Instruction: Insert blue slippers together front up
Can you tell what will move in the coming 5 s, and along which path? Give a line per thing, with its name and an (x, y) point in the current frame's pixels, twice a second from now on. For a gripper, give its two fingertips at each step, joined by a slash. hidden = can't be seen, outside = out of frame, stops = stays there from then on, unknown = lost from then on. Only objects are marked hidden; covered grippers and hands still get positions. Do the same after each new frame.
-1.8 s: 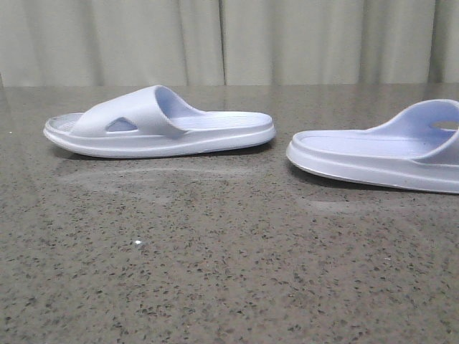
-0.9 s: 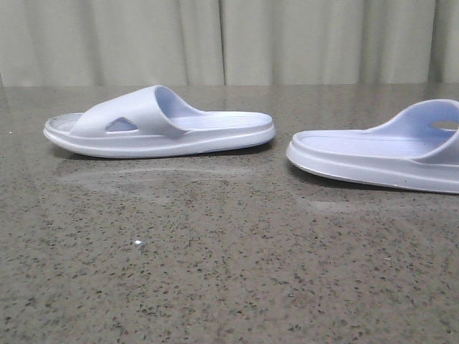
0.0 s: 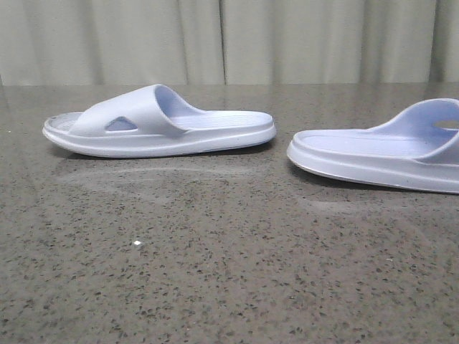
light blue slipper: (159, 128) (159, 128) (159, 128) (159, 128) (159, 128) (159, 128) (159, 128) (159, 128) (159, 128) (161, 126) (138, 96)
light blue slipper: (417, 152) (417, 152) (417, 152) (417, 152) (417, 152) (416, 152) (411, 150) (407, 150) (407, 150) (404, 149) (390, 127)
left gripper: outside outside outside outside outside (12, 95)/(0, 118) (36, 91)/(15, 116) (65, 97)/(34, 123) (79, 112)/(50, 137) (81, 118)/(62, 135) (54, 68)/(40, 77)

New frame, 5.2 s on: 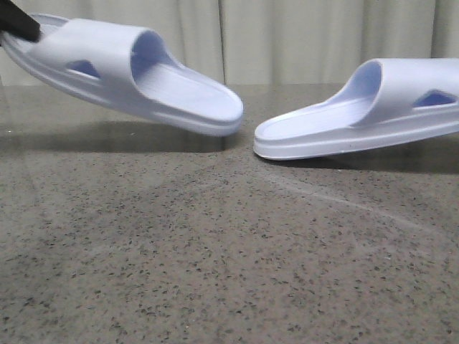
light blue slipper: (122, 77) (106, 41) (115, 28) (120, 58) (137, 76) (154, 94) (165, 107) (172, 109) (175, 117) (176, 125) (176, 127)
light blue slipper: (382, 113) (353, 4) (318, 17) (301, 42) (280, 64) (258, 86) (246, 100) (264, 102) (261, 98) (254, 97) (252, 97)
left gripper: (38, 33)/(23, 41) outside outside (21, 20)/(7, 32) (47, 37)/(33, 49) (74, 54)/(59, 66) (90, 67)/(75, 80) (93, 63)/(75, 80) (94, 53)/(72, 85) outside outside
right gripper: outside outside (423, 3)/(439, 15) (399, 27)/(415, 39) (365, 57)/(381, 67) (332, 87)/(347, 96) (317, 96)/(330, 106) (354, 57)/(363, 78) (415, 26)/(423, 46) (422, 13)/(427, 27) outside

